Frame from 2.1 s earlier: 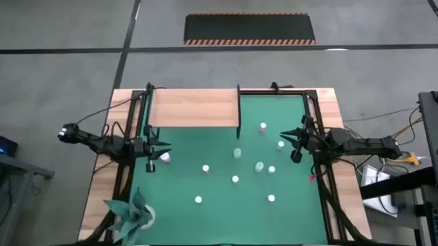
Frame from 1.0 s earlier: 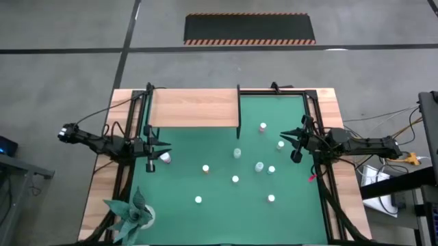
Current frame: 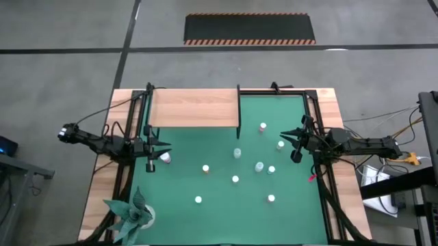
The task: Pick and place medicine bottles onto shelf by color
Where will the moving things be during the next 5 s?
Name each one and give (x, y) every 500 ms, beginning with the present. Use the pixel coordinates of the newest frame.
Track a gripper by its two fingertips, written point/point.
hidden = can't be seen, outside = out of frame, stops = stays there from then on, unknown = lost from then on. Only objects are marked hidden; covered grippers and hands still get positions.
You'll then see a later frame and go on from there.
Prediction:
robot's left gripper: (173, 146)/(173, 150) (172, 146)/(173, 150) (161, 138)/(161, 142) (153, 130)/(153, 133) (148, 127)/(148, 130) (149, 127)/(149, 131) (153, 129)/(153, 133) (156, 132)/(156, 135) (154, 130)/(155, 134) stops
robot's right gripper: (275, 137)/(276, 136) (276, 133)/(276, 131) (277, 132)/(277, 131) (277, 130)/(277, 129) (272, 132)/(272, 131) (253, 142)/(253, 141) (229, 151)/(229, 150) (211, 163)/(211, 162) (209, 175)/(209, 173) (207, 185)/(206, 174) (205, 172)/(206, 162)

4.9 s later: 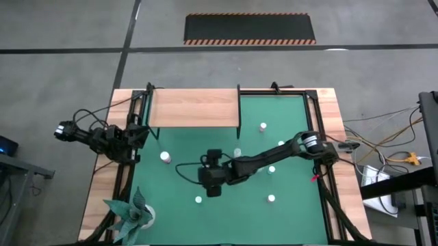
robot's right gripper: (204, 174)/(204, 163) (206, 174)/(206, 165) (205, 171)/(205, 166) (205, 174)/(205, 169) (208, 130)/(209, 125) (217, 95)/(219, 91) (220, 89)/(222, 86) (219, 95)/(221, 91) (219, 103)/(220, 98) (221, 103)/(224, 96) (229, 122)/(229, 113)

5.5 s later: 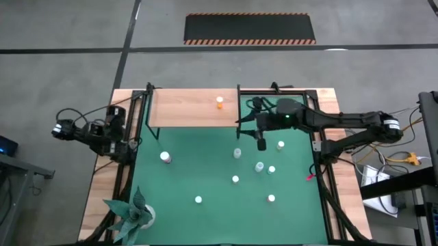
robot's left gripper: (124, 120)/(124, 124) (136, 129)/(135, 132) (156, 134)/(154, 137) (191, 153)/(191, 154) (165, 162)/(168, 163) (164, 156)/(170, 158) (159, 153)/(170, 158) (161, 153)/(168, 156) (165, 155)/(171, 157) (165, 155)/(172, 158) (166, 156)/(176, 160)
robot's right gripper: (236, 130)/(235, 122) (242, 150)/(241, 147) (246, 166)/(245, 164) (247, 169)/(246, 167) (247, 170)/(246, 168) (247, 170)/(246, 168) (248, 170)/(247, 169) (248, 170)/(247, 169) (248, 171)/(247, 169) (249, 173)/(248, 171) (250, 175)/(249, 173)

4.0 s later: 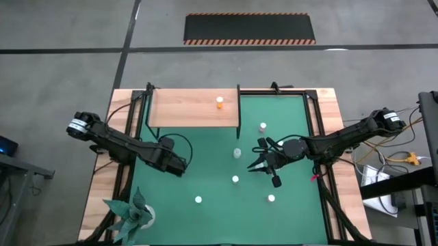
robot's left gripper: (165, 155)/(171, 157) (165, 155)/(172, 158) (166, 156)/(176, 160) (174, 160)/(180, 163) (180, 126)/(187, 131) (165, 108)/(173, 112) (157, 107)/(165, 109) (158, 108)/(167, 111) (161, 104)/(168, 109) (162, 106)/(162, 106) (163, 106)/(163, 106)
robot's right gripper: (248, 171)/(247, 169) (249, 173)/(248, 171) (250, 175)/(249, 173) (250, 175)/(249, 173) (250, 175)/(249, 173) (250, 175)/(249, 173) (251, 176)/(250, 174) (253, 180)/(252, 179) stops

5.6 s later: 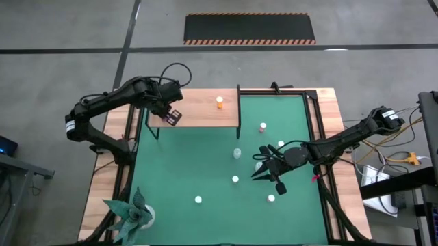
robot's left gripper: (164, 110)/(164, 111) (161, 111)/(161, 111) (198, 116)/(199, 116) (220, 165)/(220, 165) (223, 177)/(223, 178) (222, 177)/(222, 177) (212, 183)/(212, 184) (198, 175)/(198, 175) (193, 170)/(193, 171) stops
robot's right gripper: (252, 180)/(251, 178) (252, 180)/(251, 178) (252, 180)/(252, 178) (252, 180)/(251, 178) (252, 180)/(252, 178) (251, 177)/(250, 175) (248, 173)/(247, 171) (237, 165)/(237, 163) (237, 161)/(240, 152) (234, 156)/(238, 148) (235, 154)/(237, 150)

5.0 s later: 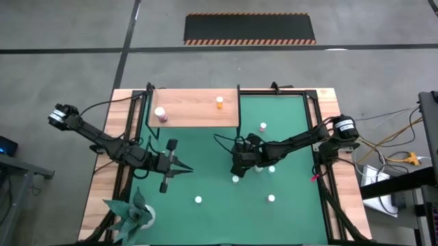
robot's left gripper: (193, 170)/(193, 171) (187, 152)/(187, 153) (183, 150)/(183, 151) (177, 147)/(177, 147) stops
robot's right gripper: (235, 154)/(237, 150) (233, 164)/(234, 159) (220, 160)/(220, 153) (203, 142)/(203, 135) (192, 122)/(193, 116) (186, 116)/(188, 111) (185, 117)/(188, 111) (187, 115)/(190, 107) (191, 121)/(191, 121) (190, 119)/(190, 119) (185, 117)/(185, 117)

